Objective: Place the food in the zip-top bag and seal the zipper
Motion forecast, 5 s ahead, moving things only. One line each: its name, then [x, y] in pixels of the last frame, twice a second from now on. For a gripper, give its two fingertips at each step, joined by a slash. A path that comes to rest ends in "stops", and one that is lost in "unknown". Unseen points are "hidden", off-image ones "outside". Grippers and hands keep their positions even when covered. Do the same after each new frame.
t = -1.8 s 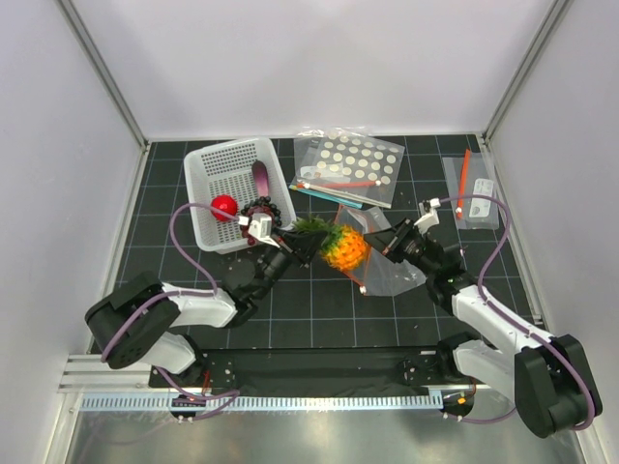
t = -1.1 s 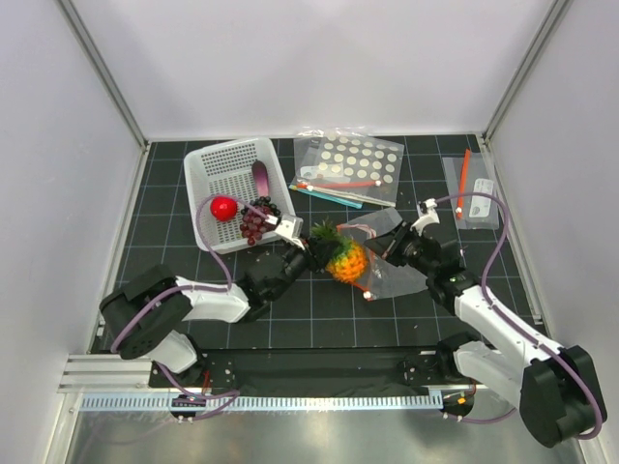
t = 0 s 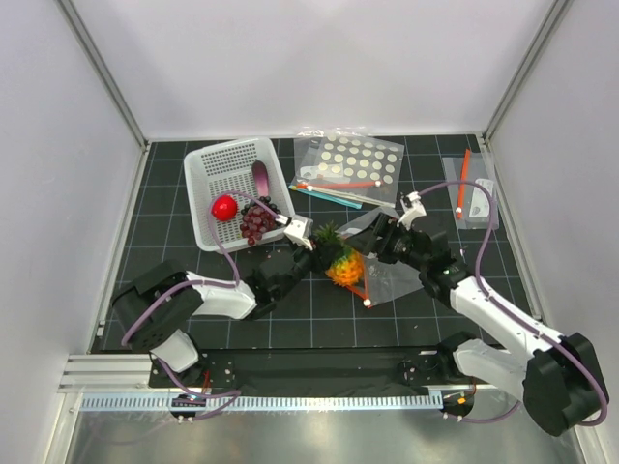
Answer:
toy pineapple: [340, 259] [340, 258] [339, 256] [338, 255] [343, 255] [373, 264] [378, 265] [376, 265] [372, 265] [366, 260] [364, 261]
clear zip-top bag with orange zipper: [381, 257] [383, 257] [389, 254] [387, 251] [387, 258] [393, 265] [392, 270] [387, 274] [376, 271] [369, 271] [366, 270]
robot's left gripper: [334, 242]/[339, 244] [333, 241]/[338, 242] [332, 240]/[336, 241] [331, 240]/[336, 241] [334, 241]/[338, 241] [358, 251]/[362, 251] [361, 255]/[369, 256] [348, 248]/[372, 253] [303, 215]/[341, 214] [304, 235]/[333, 237] [329, 247]/[329, 247]
robot's right gripper: [348, 240]/[365, 245] [363, 257]/[382, 258] [362, 286]/[384, 282] [369, 284]/[369, 284] [362, 285]/[362, 285] [356, 286]/[356, 286] [357, 286]/[357, 286] [360, 281]/[360, 281] [365, 263]/[365, 263] [363, 254]/[363, 254] [359, 255]/[363, 254]

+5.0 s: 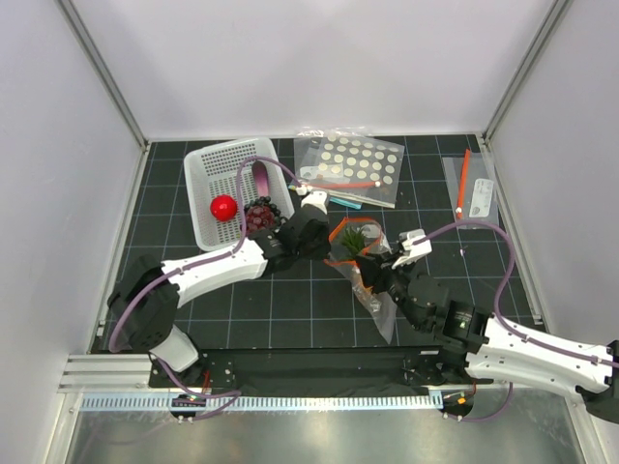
toy pineapple: [364, 261] [358, 255] [355, 252] [355, 249] [358, 248] [358, 252] [366, 249] stops
clear zip-top bag with orange zipper: [366, 270] [359, 264] [357, 260] [358, 255] [359, 245] [355, 236] [361, 237] stops
red grape bunch: [256, 223] [256, 223] [256, 223] [256, 223] [256, 223] hidden hidden [256, 224] [257, 225] [263, 229] [286, 222]
robot's left gripper: [329, 246]/[329, 246] [326, 239]/[326, 239] [324, 239]/[324, 239] [323, 238]/[323, 238] [339, 208]/[339, 208] [322, 213]/[322, 213] [268, 205]/[306, 209] [251, 206]/[286, 208] [244, 219]/[275, 222] [252, 220]/[261, 219] [282, 218]/[291, 219]
robot's right gripper: [357, 256]/[365, 253] [368, 240]/[391, 237] [352, 232]/[376, 227] [370, 226]/[375, 225] [385, 210]/[385, 210] [388, 211]/[388, 211] [385, 217]/[385, 217] [383, 219]/[383, 219] stops

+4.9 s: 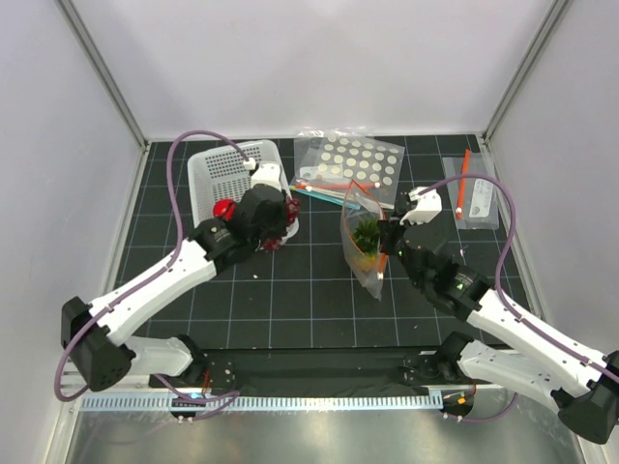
clear zip-top bag with orange zipper: [365, 237] [365, 237] [365, 241] [366, 244] [366, 247] [366, 248] [367, 248] [364, 254] [361, 261] [365, 260] [369, 259]
red grape bunch: [281, 221] [309, 225] [345, 210] [354, 212] [354, 210] [360, 206] [362, 205] [360, 231] [357, 266] [363, 277] [370, 277]
robot's left gripper: [274, 215]/[284, 216] [305, 223]/[313, 227] [348, 202]/[356, 204] [350, 215]/[359, 216] [345, 202]/[355, 202] [352, 202]/[361, 199] [353, 203]/[362, 198] [347, 211]/[371, 200] [327, 207]/[359, 200] [295, 220]/[330, 224] [332, 255]/[362, 276]

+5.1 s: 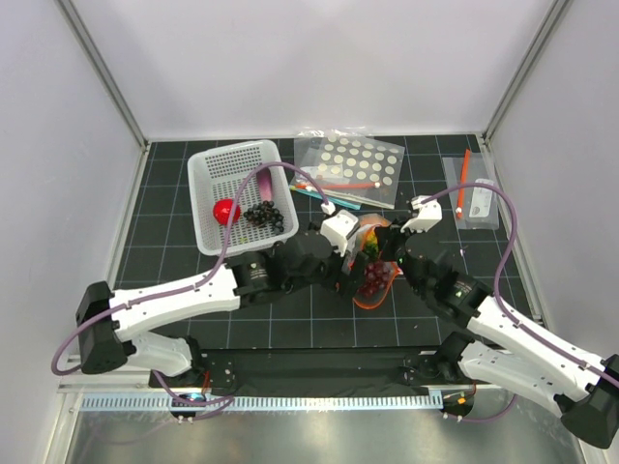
toy pineapple: [369, 245] [367, 243] [353, 237] [326, 224] [336, 223] [360, 219] [363, 223] [360, 226] [357, 222] [356, 225] [358, 231]
clear zip-top bag with orange zipper: [369, 259] [367, 259] [354, 249] [335, 232] [341, 230] [355, 226] [361, 233] [363, 240] [359, 236] [358, 239] [357, 243]
red grape bunch: [371, 277] [365, 274] [355, 264] [346, 251] [350, 249] [356, 242] [362, 249] [364, 256] [357, 253] [355, 256] [351, 260]
robot's left gripper: [335, 255]/[365, 276] [341, 256]/[346, 258] [353, 216]/[353, 216] [338, 204]/[338, 204] [331, 202]/[332, 202] [325, 200]/[325, 200] [314, 208]/[318, 209] [290, 234]/[321, 236] [297, 262]/[322, 254] [330, 246]/[330, 246] [334, 227]/[334, 227]
robot's right gripper: [379, 228]/[379, 228] [380, 227]/[380, 227] [372, 227]/[389, 227] [353, 234]/[374, 231] [360, 240]/[363, 240] [374, 225]/[374, 225] [367, 234]/[367, 234] [365, 221]/[365, 221] [362, 220]/[362, 220] [358, 223]/[366, 224] [373, 212]/[390, 213]

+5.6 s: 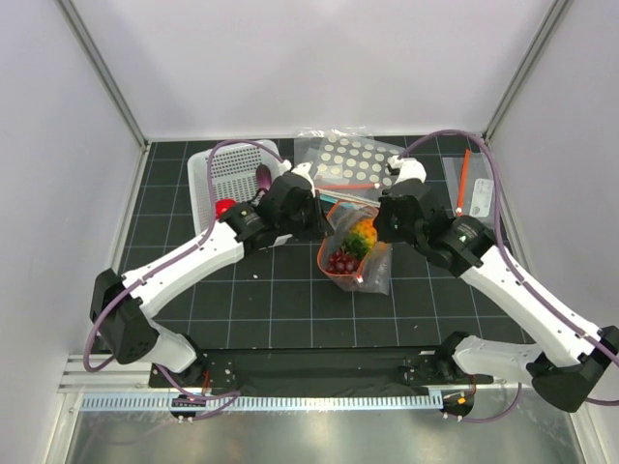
toy pineapple: [361, 238] [354, 237] [346, 235] [351, 235] [363, 235] stops
clear zip-top bag with orange zipper: [356, 248] [350, 245] [343, 241] [348, 244] [360, 249] stops
red grape bunch: [345, 266] [342, 266] [339, 266] [346, 267] [359, 270] stops
black grape bunch: hidden hidden [262, 217] [262, 217] [262, 217] [262, 217] [262, 217] [263, 216] [263, 212] [264, 208] [297, 216]
robot's left gripper: [333, 231]/[333, 231] [322, 214]/[323, 214] [315, 216]/[318, 215] [294, 217]/[322, 215] [242, 201]/[276, 194] [221, 204]/[253, 194] [226, 216]/[256, 207] [248, 218]/[277, 209] [268, 214]/[276, 211] [273, 206]/[276, 205] [298, 217]/[301, 218]
robot's right gripper: [378, 222]/[378, 222] [355, 233]/[355, 233] [360, 225]/[360, 225] [373, 221]/[373, 221] stops

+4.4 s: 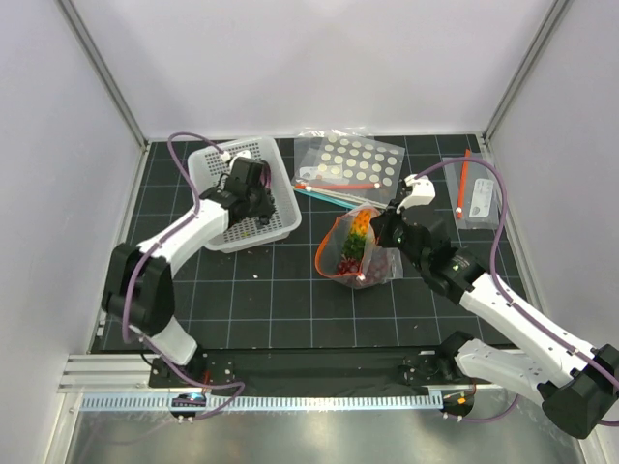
toy pineapple: [360, 233] [361, 233] [365, 231] [372, 234] [376, 233] [380, 234] stops
clear zip-top bag with orange zipper: [359, 248] [360, 248] [365, 249] [369, 252] [372, 253] stops
red grape bunch: [360, 270] [360, 270] [365, 273] [370, 273] [375, 274] [379, 274] stops
black grape bunch: [259, 209] [277, 206] [357, 249] [362, 251] [365, 248] stops
robot's left gripper: [266, 208]/[269, 207] [281, 210]/[284, 210] [355, 257]/[358, 259] [362, 249]/[365, 251] [362, 231]/[365, 233] [358, 235]/[384, 255] [280, 196]/[317, 202] [243, 172]/[276, 161] [240, 158]/[268, 151] [248, 187]/[276, 185] [255, 189]/[267, 188]

